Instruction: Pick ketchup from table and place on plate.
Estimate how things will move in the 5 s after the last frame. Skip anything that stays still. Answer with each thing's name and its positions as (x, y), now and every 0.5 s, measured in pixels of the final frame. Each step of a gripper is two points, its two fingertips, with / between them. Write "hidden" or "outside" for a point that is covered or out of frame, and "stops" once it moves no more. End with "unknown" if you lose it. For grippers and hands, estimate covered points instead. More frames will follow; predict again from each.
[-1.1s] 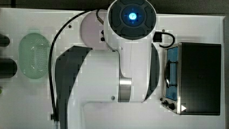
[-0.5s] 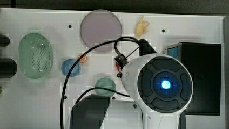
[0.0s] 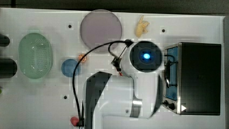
red ketchup bottle: (121, 71) (121, 71) (121, 71) (121, 71) (122, 70) (122, 69) (122, 64) (118, 45) (110, 36) (107, 35) (105, 35)
gripper: (137, 77)/(119, 66) (136, 76)/(119, 75) (135, 71)/(120, 75) (135, 75)/(121, 78) (132, 76)/(119, 79) (131, 74)/(121, 77) (132, 71)/(121, 73) (129, 45)/(116, 47) (118, 34)/(106, 36) (114, 34)/(103, 35) (112, 32)/(100, 33)

